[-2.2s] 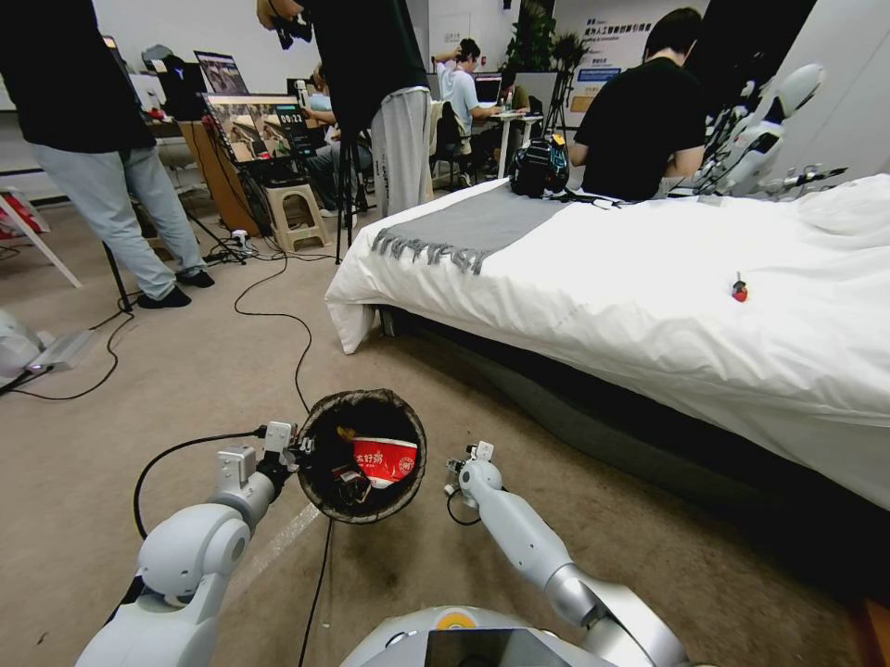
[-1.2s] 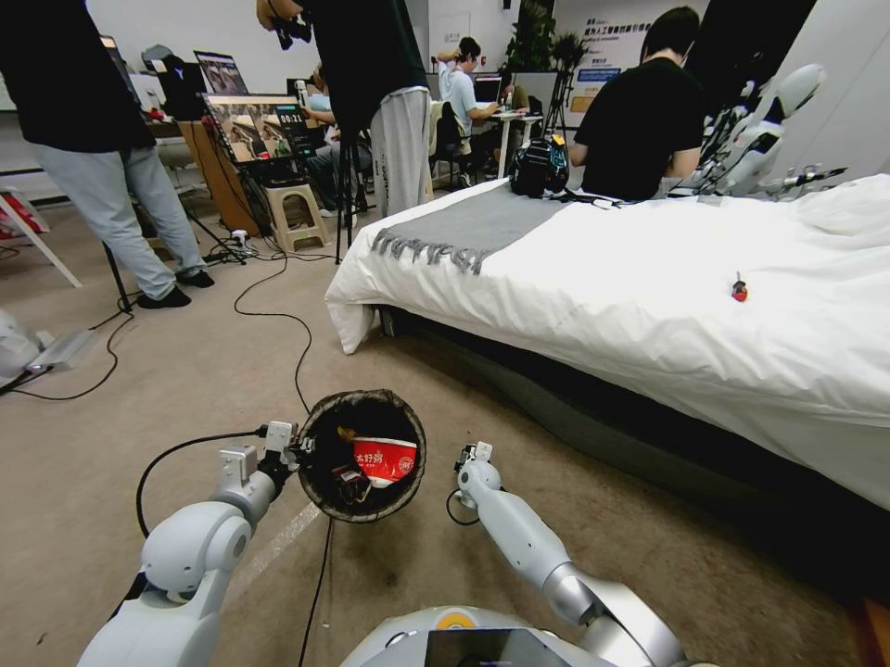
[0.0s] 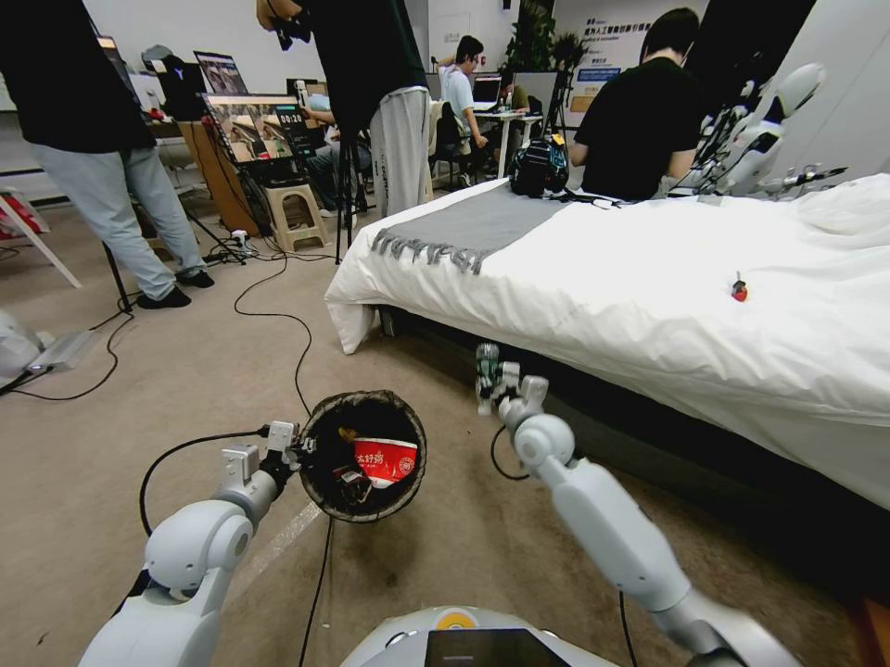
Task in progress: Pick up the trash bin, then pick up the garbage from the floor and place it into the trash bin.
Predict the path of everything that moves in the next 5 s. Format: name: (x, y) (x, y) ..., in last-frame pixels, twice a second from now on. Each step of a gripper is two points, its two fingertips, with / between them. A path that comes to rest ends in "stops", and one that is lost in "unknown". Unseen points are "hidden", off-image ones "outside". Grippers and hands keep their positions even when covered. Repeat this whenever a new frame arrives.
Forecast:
clear plastic bottle with green label: (487, 377) (445, 377) (402, 381) (359, 414) (354, 433) (359, 456) (365, 479) (367, 489) (364, 491) (359, 494) (357, 496)
robot's right gripper: (485, 370)/(477, 370) (448, 340)/(440, 340) (388, 386)/(379, 389) (346, 423)/(336, 428) (350, 427)/(340, 431) (362, 418)/(336, 429) (379, 408)/(333, 426) (417, 378)/(374, 389) (523, 336)/(477, 348) (597, 393)/(545, 395) (615, 413)/(560, 412)

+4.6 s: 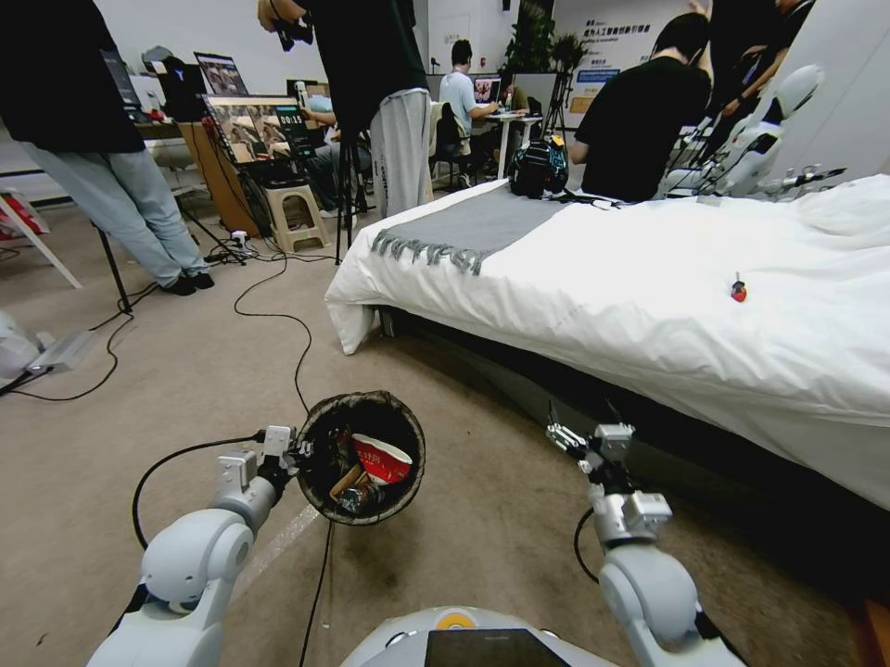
trash bin with black liner: (362, 457) (362, 458) (362, 459) (362, 459) (362, 458) (361, 457) (359, 457) (358, 457) (353, 462) (350, 475) (353, 494)
clear plastic bottle with green label: (357, 495) (357, 496) (357, 497) (358, 497) (358, 495) (359, 495) (360, 495) (360, 496) (357, 499) (355, 506) (360, 517)
robot's left gripper: (316, 432)/(317, 432) (315, 434)/(316, 434) (315, 435)/(315, 435) (316, 432)/(317, 432) (315, 430)/(316, 430) (315, 430)/(315, 430) (314, 430)/(314, 430) (314, 435)/(314, 435) (304, 448)/(304, 447) (298, 470)/(299, 470) (304, 490)/(305, 490)
robot's right gripper: (603, 403)/(550, 403) (615, 411)/(559, 410) (610, 411)/(555, 410) (604, 414)/(551, 414) (602, 414)/(549, 414) (601, 416)/(549, 416) (600, 415)/(549, 415) (598, 416)/(547, 414) (594, 419)/(543, 417) (588, 421)/(538, 419) (586, 422)/(536, 421)

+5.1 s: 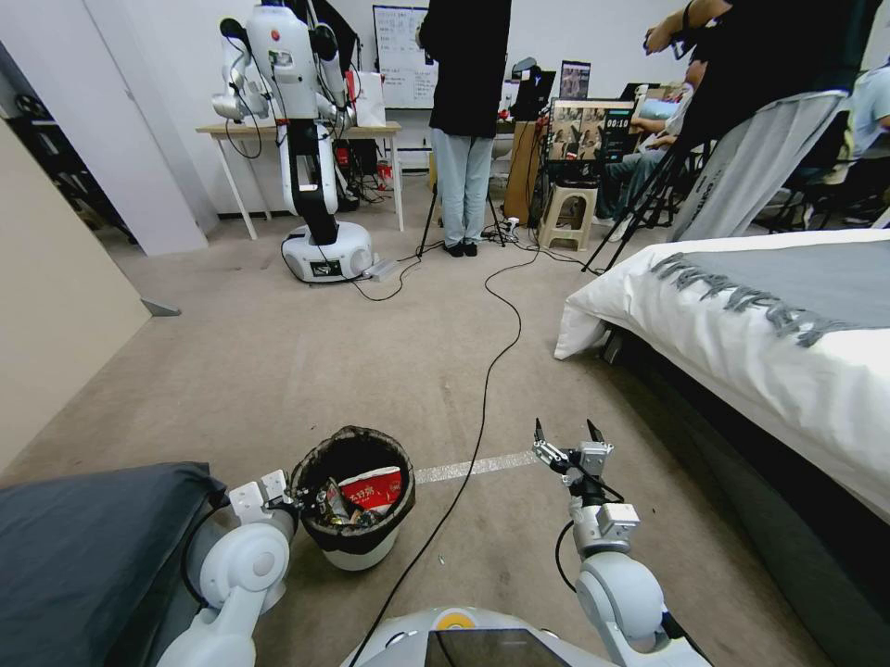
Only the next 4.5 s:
robot's left gripper: (304, 492)/(305, 492) (310, 497)/(311, 497) (307, 499)/(323, 492) (296, 501)/(334, 483) (290, 496)/(332, 476) (270, 480)/(317, 464) (250, 437)/(303, 435) (241, 447)/(299, 450) (233, 469)/(296, 469) (232, 469)/(295, 468)
robot's right gripper: (585, 423)/(536, 421) (586, 423)/(536, 421) (585, 423)/(535, 421) (585, 423)/(536, 421) (584, 423)/(535, 421) (584, 422)/(535, 420) (600, 426)/(549, 423) (618, 430)/(563, 428) stops

